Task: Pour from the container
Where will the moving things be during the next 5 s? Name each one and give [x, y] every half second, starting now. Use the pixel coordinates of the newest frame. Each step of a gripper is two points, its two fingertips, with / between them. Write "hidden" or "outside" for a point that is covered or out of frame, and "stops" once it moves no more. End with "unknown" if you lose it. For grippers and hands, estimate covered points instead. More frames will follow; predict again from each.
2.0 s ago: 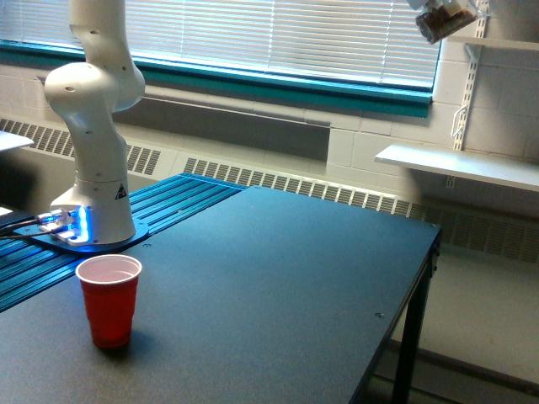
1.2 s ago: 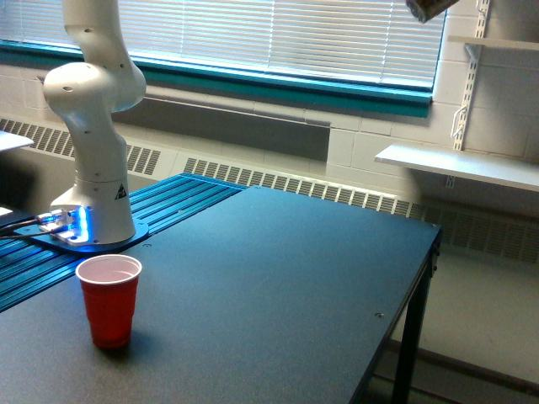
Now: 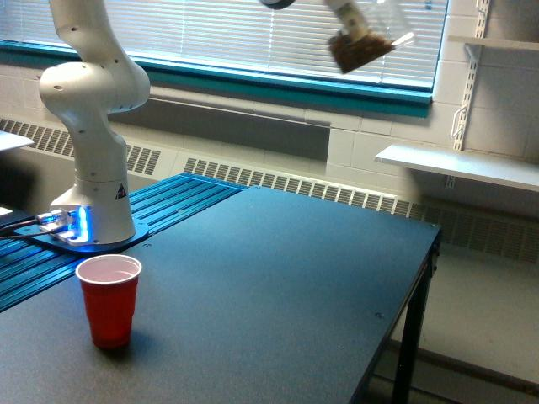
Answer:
clear plastic cup: [372, 35] [305, 63] [237, 99] [172, 132] [138, 153] [111, 170] [85, 187] [88, 205] [94, 214] [97, 219] [100, 223]
brown almonds: [358, 51] [290, 82] [221, 118] [162, 147] [130, 164] [104, 177] [79, 191] [82, 205] [87, 214] [90, 221] [95, 228]
gripper: [367, 48]/[368, 49] [297, 77]/[300, 78] [230, 114]/[234, 115] [162, 145]/[167, 146] [115, 166]/[120, 166] [69, 177]/[74, 178] [71, 189]/[77, 190] [81, 205]/[86, 205] [84, 211]/[89, 211] [89, 217]/[94, 217] [94, 220]/[99, 221]

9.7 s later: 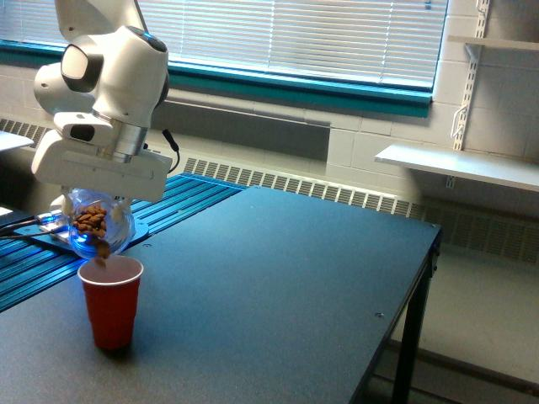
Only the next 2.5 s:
clear plastic cup: [100, 223] [100, 225] [100, 227] [102, 228] [105, 230] [109, 230]
brown almonds: [93, 227] [94, 234] [95, 240] [102, 253] [110, 268] hidden

